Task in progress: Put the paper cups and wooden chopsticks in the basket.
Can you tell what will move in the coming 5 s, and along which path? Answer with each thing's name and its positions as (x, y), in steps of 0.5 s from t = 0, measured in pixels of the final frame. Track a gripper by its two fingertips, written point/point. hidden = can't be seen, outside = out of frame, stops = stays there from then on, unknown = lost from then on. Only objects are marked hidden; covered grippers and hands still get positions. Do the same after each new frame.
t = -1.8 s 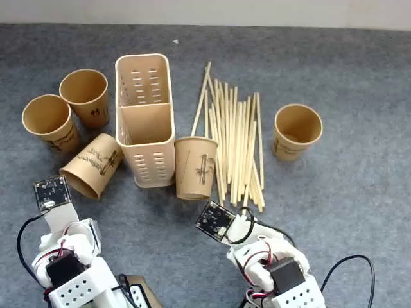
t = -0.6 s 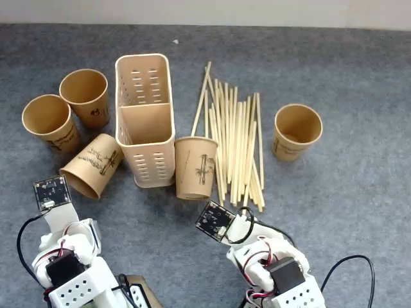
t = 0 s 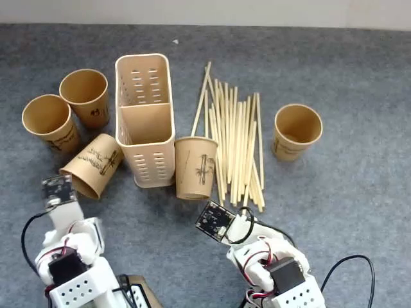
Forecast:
brown paper cup: (52, 124) (52, 124) (52, 124) (50, 123) (40, 116) (30, 109) (60, 94) (100, 78) (140, 61) (147, 64) (147, 72)
left gripper: (84, 223)/(92, 221) (72, 200)/(87, 198) (35, 160)/(55, 153) (6, 127)/(27, 116) (9, 121)/(23, 114) (12, 115)/(19, 112) (42, 102)/(48, 100) (78, 87)/(86, 85) (115, 72)/(123, 71) (122, 76)/(131, 75) (123, 85)/(131, 83)
right gripper: (236, 235)/(243, 231) (236, 235)/(243, 231) (246, 225)/(253, 222) (255, 217)/(262, 214) (256, 216)/(263, 214) (257, 216)/(264, 213) (270, 193)/(280, 191) (285, 165)/(300, 163) (301, 137)/(320, 135) (304, 133)/(320, 132) (303, 135)/(315, 135)

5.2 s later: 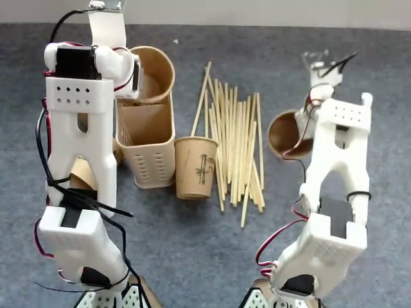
brown paper cup: (146, 76) (143, 83) stops
brown paper cup: hidden (85, 98) (85, 98) (85, 98) (85, 98) (85, 98) (85, 98) (85, 98) (85, 98) (85, 98) (79, 89)
brown paper cup: (92, 166) (92, 166) (92, 166) (92, 166) (92, 166) (92, 166) (92, 166) (94, 166) (95, 166) (105, 154) (114, 117)
brown paper cup: (292, 134) (282, 96) (190, 76) (140, 95) (143, 90) (141, 69) (141, 74) stops
left gripper: (123, 88)/(132, 87) (62, 54)/(100, 36) (0, 69)/(13, 49) (0, 83)/(1, 61) outside outside (13, 142)/(39, 127) (48, 196)/(69, 188) (64, 183)/(73, 170) (86, 168)/(90, 158) (92, 133)/(97, 127)
right gripper: (303, 136)/(313, 136) (298, 101)/(307, 100) (211, 91)/(220, 86) (161, 101)/(170, 96) (159, 96)/(168, 91) (157, 80)/(168, 76) (198, 95)/(216, 87) (225, 173)/(243, 166) (230, 200)/(247, 191) stops

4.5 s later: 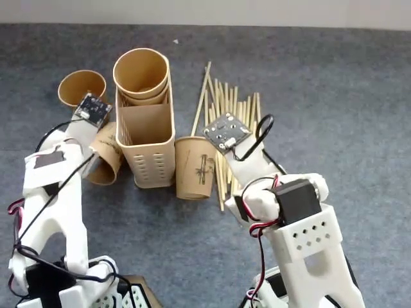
brown paper cup: (85, 98) (79, 89) (74, 80) (69, 73) (69, 74) (69, 75) (70, 75) stops
brown paper cup: (105, 154) (114, 117) (123, 81) (132, 54) (146, 66) (152, 73) (148, 72) (143, 72) stops
left gripper: (86, 168)/(90, 158) (92, 133)/(97, 127) (97, 98)/(105, 96) (105, 72)/(114, 73) (122, 77)/(130, 77) (120, 80)/(130, 78) (90, 78)/(103, 76) (61, 76)/(77, 73) (52, 77)/(70, 71) (57, 78)/(74, 70) (62, 79)/(79, 69)
right gripper: (230, 200)/(247, 191) (231, 202)/(247, 194) (232, 203)/(247, 196) (232, 204)/(247, 198) (232, 205)/(247, 198) (232, 206)/(246, 200) (230, 209)/(244, 202) (228, 211)/(242, 204) stops

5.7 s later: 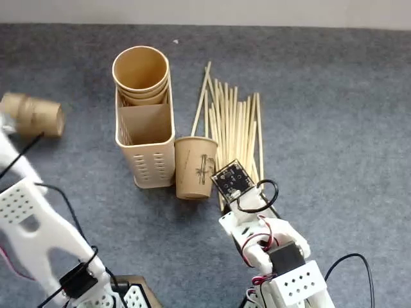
brown paper cup: (143, 83) (143, 83) (143, 83) (143, 83) (143, 83) (143, 83) (143, 83) (143, 83) (145, 85) (173, 83) (199, 82)
brown paper cup: (32, 116) (47, 176) (51, 211) (42, 200) (37, 187) (34, 184) (37, 188) (40, 186) (84, 175) (117, 167) (120, 167)
brown paper cup: (141, 71) (141, 71) (141, 71) (141, 71) (141, 71) (141, 71) (141, 71) (141, 71) (143, 72) (177, 70) (208, 70)
brown paper cup: (142, 78) (142, 78) (142, 78) (142, 78) (142, 78) (142, 78) (142, 78) (142, 78) (144, 78) (175, 76) (204, 76)
brown paper cup: (195, 167) (195, 167) (195, 167) (195, 167) (195, 167) (195, 167) (195, 167) (195, 167) (200, 167) (213, 169) (223, 171)
beige plastic basket: (146, 121) (146, 121) (146, 121) (146, 121) (146, 121) (146, 121) (146, 121) (146, 121) (150, 121) (173, 120) (189, 119)
left gripper: (4, 128)/(14, 123) (10, 162)/(27, 157) (14, 200)/(32, 196) (18, 220)/(35, 222) (18, 208)/(36, 211) (8, 199)/(21, 197) (4, 190)/(17, 184) (15, 185)/(29, 179) (65, 163)/(79, 158) (118, 155)/(132, 156) (121, 156)/(135, 162)

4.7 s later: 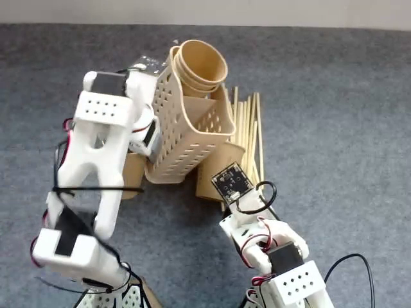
brown paper cup: (190, 81) (204, 82) (247, 91) (247, 91) (244, 91) (234, 91) hidden hidden hidden hidden (166, 66)
brown paper cup: (124, 167) (118, 167) (115, 179) (114, 180) (113, 180) (111, 180) (89, 180) (71, 187) stops
brown paper cup: (198, 68) (215, 71) (258, 88) (258, 88) (255, 88) (245, 89) hidden hidden hidden hidden (171, 51)
brown paper cup: (195, 74) (210, 76) (252, 90) (252, 90) (250, 90) (240, 90) hidden hidden hidden hidden (168, 58)
brown paper cup: (220, 169) (225, 172) (249, 171) (254, 186) (253, 182) (251, 180) (252, 184) stops
beige plastic basket: (186, 119) (191, 118) (231, 116) (231, 116) (228, 116) (216, 116) (208, 117) (208, 117) (209, 117) (183, 111) (158, 105)
left gripper: (136, 157)/(150, 162) (112, 155)/(125, 162) (107, 185)/(122, 194) (103, 187)/(116, 196) (103, 179)/(116, 184) (99, 175)/(112, 179) (57, 177)/(68, 182) (31, 153)/(48, 149) (128, 110)/(148, 108) (119, 117)/(136, 115) (110, 124)/(125, 122)
right gripper: (227, 212)/(241, 205) (226, 209)/(241, 204) (263, 195)/(277, 191) (302, 142)/(319, 142) (285, 114)/(302, 114) (265, 102)/(282, 100) (243, 91)/(258, 89) (245, 92)/(261, 90) stops

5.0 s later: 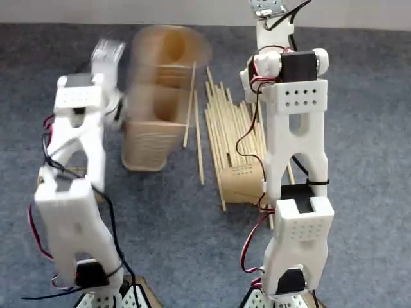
brown paper cup: (166, 66) (136, 72) stops
brown paper cup: (71, 187) (71, 187) (71, 187) (71, 190) (71, 190) (61, 189) (44, 192) (42, 194) (39, 194) (12, 207) (4, 217)
brown paper cup: (171, 51) (134, 60) stops
brown paper cup: (168, 58) (135, 65) stops
beige plastic basket: (158, 105) (137, 109) stops
left gripper: (110, 124)/(125, 122) (96, 122)/(110, 118) (21, 145)/(39, 140) (33, 175)/(49, 173) (43, 190)/(57, 190) (28, 191)/(42, 188) (3, 196)/(15, 193) outside (0, 200)/(10, 194) (0, 207)/(2, 199) (0, 207)/(6, 196)
right gripper: (248, 94)/(263, 91) (249, 94)/(264, 91) (249, 99)/(264, 96) (248, 104)/(264, 102) (248, 108)/(263, 105) (248, 108)/(263, 105) (243, 108)/(259, 106) (236, 109)/(251, 107) stops

